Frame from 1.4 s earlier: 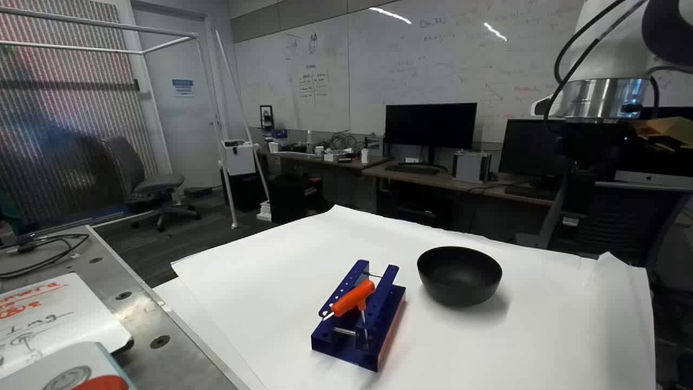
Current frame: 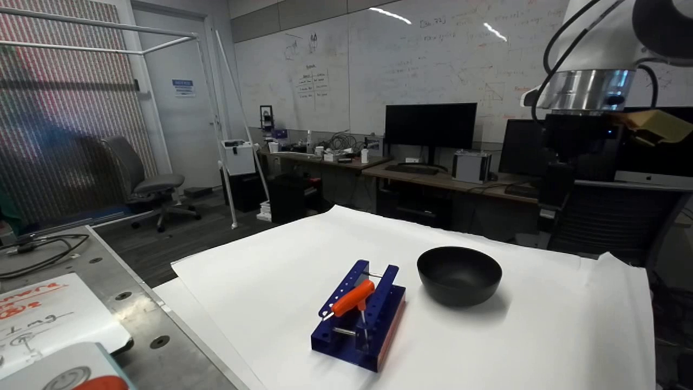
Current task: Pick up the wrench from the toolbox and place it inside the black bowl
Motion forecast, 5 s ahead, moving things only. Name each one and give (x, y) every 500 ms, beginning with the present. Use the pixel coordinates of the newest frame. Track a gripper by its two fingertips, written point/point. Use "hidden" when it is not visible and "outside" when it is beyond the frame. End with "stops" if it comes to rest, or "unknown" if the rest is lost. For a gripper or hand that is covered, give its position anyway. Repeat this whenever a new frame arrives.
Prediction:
orange T-handle wrench: (354, 302) (354, 302) (354, 302) (354, 302) (354, 302) (354, 302) (354, 303) (356, 291) (377, 240) (409, 238) (441, 236)
gripper: (551, 216)/(544, 232) (480, 185)/(451, 196) (435, 213)/(391, 227) (397, 246)/(345, 260) (386, 261)/(330, 274) (388, 287)/(329, 301) (370, 307)/(338, 313) (358, 305)/(348, 307) (383, 233)/(372, 234) (440, 188)/(431, 191) (466, 220)/(459, 223)

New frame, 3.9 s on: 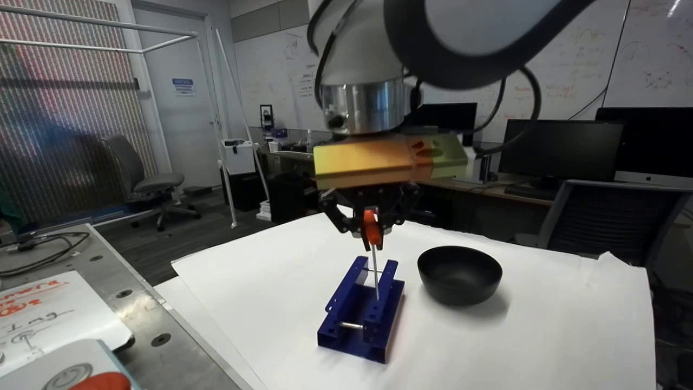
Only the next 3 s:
orange T-handle wrench: (372, 241) (405, 238) (437, 236) (454, 245) (440, 276) (434, 282) (430, 280)
gripper: (376, 246)/(365, 248) (436, 186)/(426, 189) (464, 216)/(457, 219) (460, 246)/(450, 251) (458, 247)/(429, 262) (443, 229)/(408, 242) (444, 198)/(411, 206)

